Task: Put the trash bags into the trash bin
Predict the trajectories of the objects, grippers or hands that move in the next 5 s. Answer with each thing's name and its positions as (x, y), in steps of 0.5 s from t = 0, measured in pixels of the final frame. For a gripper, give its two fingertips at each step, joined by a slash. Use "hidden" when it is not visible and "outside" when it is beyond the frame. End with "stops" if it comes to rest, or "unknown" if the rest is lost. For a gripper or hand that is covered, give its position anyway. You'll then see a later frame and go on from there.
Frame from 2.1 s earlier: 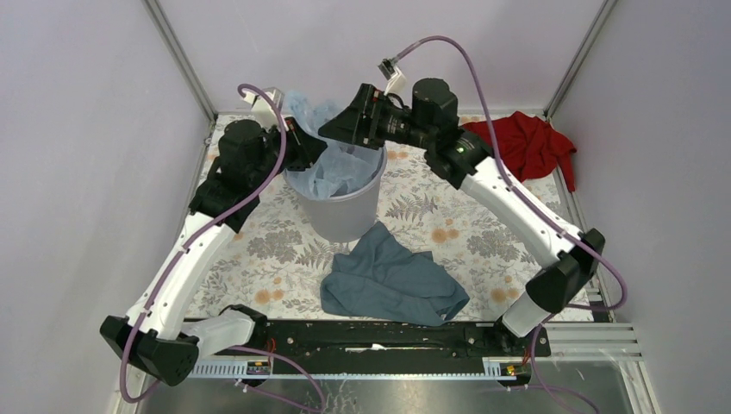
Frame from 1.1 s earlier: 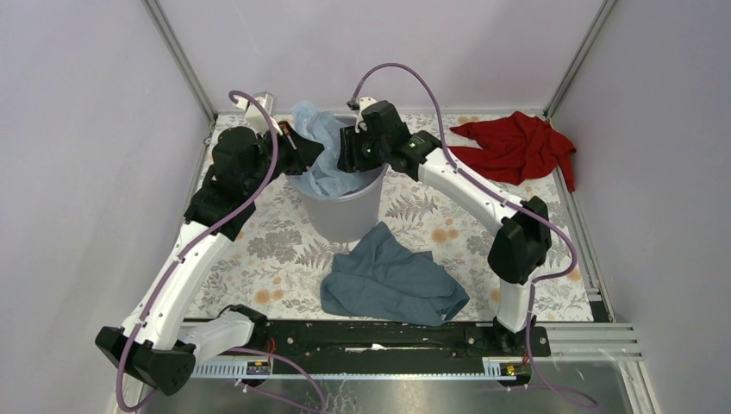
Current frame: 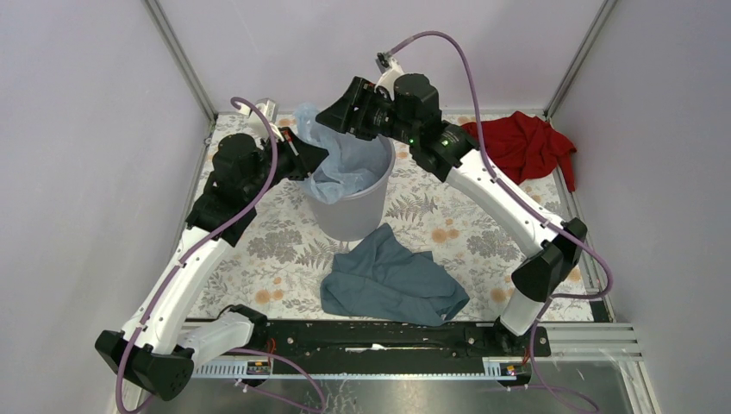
light blue plastic trash bag: (337, 158) (336, 158) (336, 158) (337, 163) (340, 156) (345, 154) (345, 167) (344, 173) stops
robot's left gripper: (327, 150)/(327, 150) (311, 154)/(335, 151) (279, 143)/(312, 136) (290, 135)/(314, 127) (298, 130)/(298, 130) (325, 124)/(325, 124) (288, 173)/(288, 173) (281, 198)/(281, 198) (280, 199)/(280, 199) (283, 200)/(283, 200) (300, 200)/(300, 200)
robot's right gripper: (317, 117)/(334, 122) (320, 120)/(320, 120) (342, 128)/(342, 128) (347, 133)/(347, 133) (397, 126)/(397, 126) (396, 134)/(396, 134) (414, 173)/(414, 173) (422, 185)/(422, 185) (418, 196)/(421, 196) (408, 166)/(431, 161) (397, 152)/(413, 154)

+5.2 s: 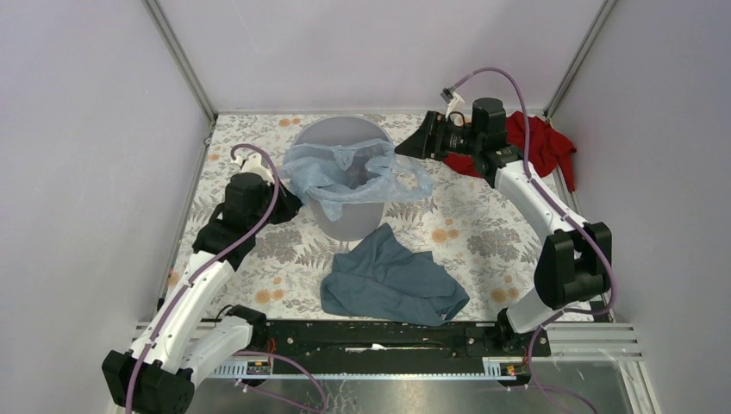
light blue plastic trash bag: (349, 175) (349, 174) (349, 173) (349, 171) (349, 164) (348, 156) (347, 150) (345, 151) stops
robot's left gripper: (301, 201)/(301, 201) (261, 185)/(291, 178) (248, 171)/(273, 154) (269, 180)/(279, 165) (270, 159)/(270, 158) (275, 143)/(275, 143) (286, 147)/(286, 147) (290, 160)/(290, 160) (295, 181)/(295, 180) stops
robot's right gripper: (395, 150)/(407, 151) (397, 145)/(397, 145) (406, 137)/(406, 137) (409, 130)/(409, 130) (407, 127)/(407, 127) (404, 125)/(404, 125) (399, 121)/(399, 121) (394, 124)/(394, 124) (401, 148)/(412, 151) (409, 130)/(433, 125) (382, 149)/(393, 143)

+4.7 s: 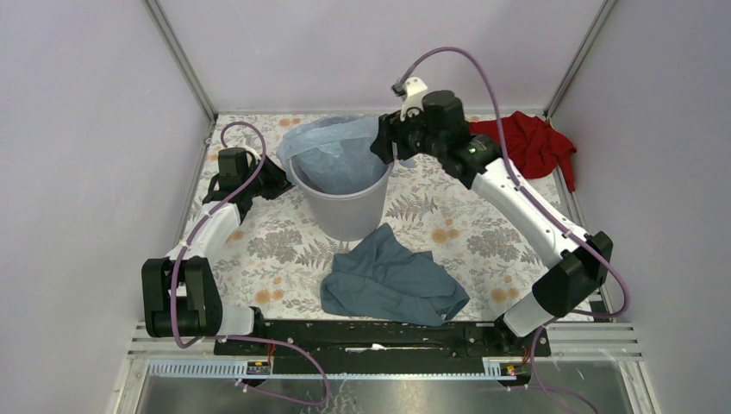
robot's left gripper: (296, 181)/(298, 180) (296, 183)/(298, 181) (296, 183)/(298, 181) (290, 190)/(299, 183) (254, 192)/(279, 177) (274, 178)/(294, 168) (293, 179)/(299, 176) (295, 177)/(295, 177) (292, 191)/(292, 191) (294, 211)/(294, 211) (277, 186)/(298, 174)
robot's right gripper: (372, 147)/(393, 137) (392, 143)/(392, 143) (395, 166)/(395, 166) (395, 204)/(395, 204) (393, 202)/(393, 202) (392, 201)/(392, 201) (393, 201)/(393, 201) (393, 203)/(393, 203) (393, 203)/(393, 203) (393, 209)/(393, 209) (393, 210)/(393, 210)

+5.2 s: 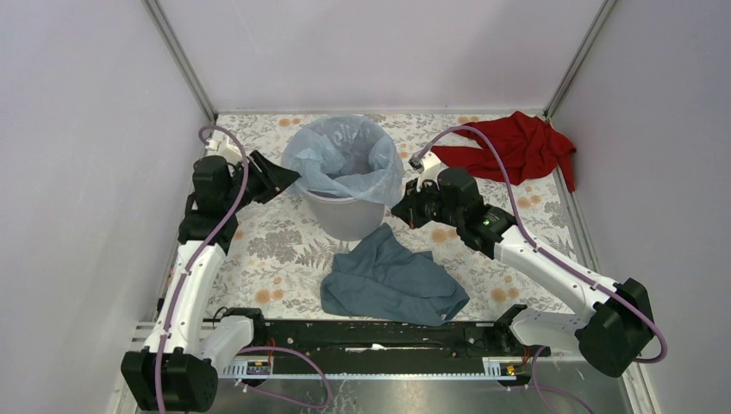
robot's left gripper: (290, 178)/(297, 173) (289, 188)/(295, 185) (292, 195)/(303, 188) (303, 207)/(303, 207) (284, 201)/(297, 195) (292, 184)/(301, 179) (296, 195)/(296, 195) (283, 202)/(300, 193) (299, 194)/(309, 187) (311, 216)/(319, 208) (295, 221)/(310, 210)
robot's right gripper: (392, 210)/(392, 210) (391, 209)/(391, 209) (391, 210)/(391, 210) (387, 212)/(387, 212) (387, 217)/(394, 213) (388, 211)/(404, 203) (380, 199)/(402, 188) (353, 147)/(380, 138) (329, 147)/(348, 143) (321, 179)/(345, 171) (331, 152)/(362, 139)

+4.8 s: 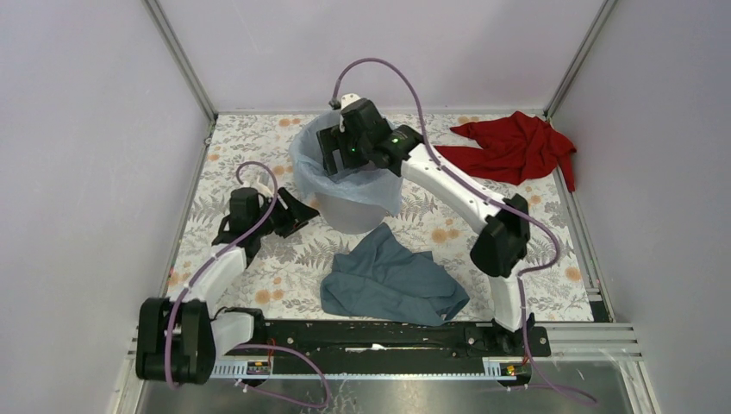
robot's left gripper: (307, 220)/(318, 211) (274, 209)/(289, 196) (300, 187)/(300, 180) (310, 187)/(311, 186) (310, 203)/(310, 203) (313, 206)/(313, 206) (311, 213)/(311, 213) (310, 211)/(310, 211) (310, 210)/(310, 210) (311, 208)/(311, 208) (308, 205)/(313, 200)
robot's right gripper: (326, 165)/(356, 154) (330, 159)/(361, 146) (328, 171)/(357, 159) (326, 164)/(355, 151) (322, 158)/(351, 146) (329, 182)/(355, 170) (326, 176)/(353, 165) (334, 152)/(358, 141) (336, 186)/(360, 176) (327, 183)/(354, 173) (324, 154)/(354, 143)

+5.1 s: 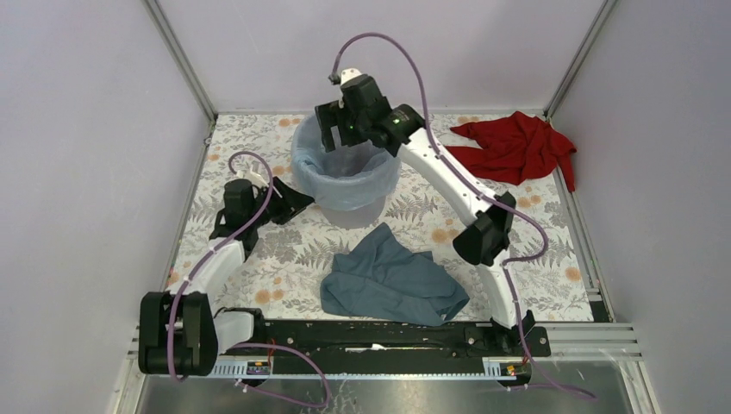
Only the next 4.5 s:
light blue plastic trash bag: (346, 161) (346, 159) (347, 156) (354, 131) (351, 104) (347, 98) (347, 98) (328, 100) (278, 108) (267, 112)
grey trash bin: (347, 168) (347, 167) (347, 165) (354, 141) (351, 115) (347, 109) (347, 109) (329, 111) (280, 118) (268, 120)
robot's left gripper: (305, 205)/(312, 198) (299, 211)/(313, 199) (310, 213)/(322, 199) (323, 185)/(334, 172) (310, 189)/(325, 172) (307, 193)/(325, 182) (295, 187)/(318, 179) (282, 185)/(308, 181) (273, 182)/(301, 179) (267, 174)/(296, 171)
robot's right gripper: (324, 142)/(355, 131) (373, 151)/(407, 140) (378, 208)/(404, 196) (359, 189)/(385, 185) (353, 151)/(377, 148) (375, 170)/(402, 168) (397, 144)/(423, 152) (382, 120)/(397, 137) (314, 128)/(327, 146) (395, 141)/(420, 151)

